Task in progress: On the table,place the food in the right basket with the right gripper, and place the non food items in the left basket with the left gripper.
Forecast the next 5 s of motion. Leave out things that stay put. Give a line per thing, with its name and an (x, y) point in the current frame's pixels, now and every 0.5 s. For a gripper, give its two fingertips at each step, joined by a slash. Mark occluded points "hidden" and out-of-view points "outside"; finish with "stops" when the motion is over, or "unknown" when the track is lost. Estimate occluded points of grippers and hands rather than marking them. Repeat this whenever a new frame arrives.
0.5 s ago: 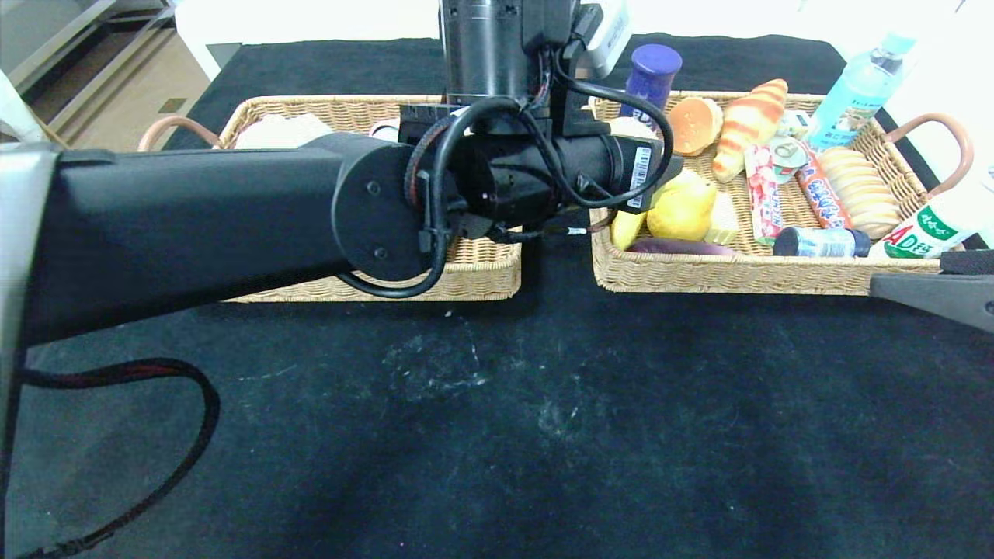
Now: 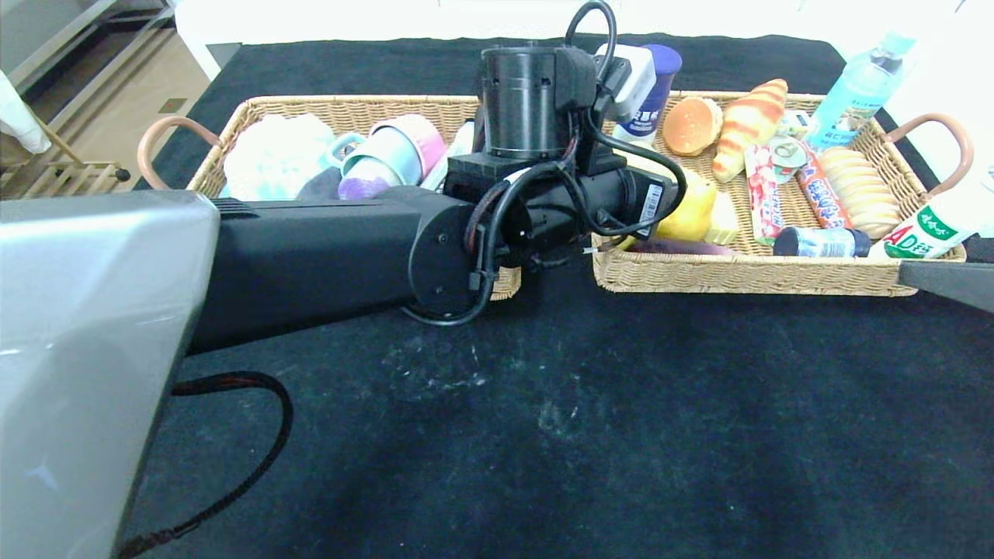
left gripper: (638, 168)/(624, 220) (643, 168)/(621, 225) (643, 167)/(612, 229) (620, 159)/(568, 224) (598, 151)/(523, 219) (465, 181)/(451, 234) (253, 287)/(280, 317) (73, 419)/(76, 433) outside outside outside
right gripper: (899, 272)/(964, 253) (902, 272)/(966, 250) (903, 272)/(967, 247) (895, 275)/(962, 249) (887, 277)/(958, 251) (902, 279)/(974, 253) (916, 279)/(988, 255) outside outside outside outside

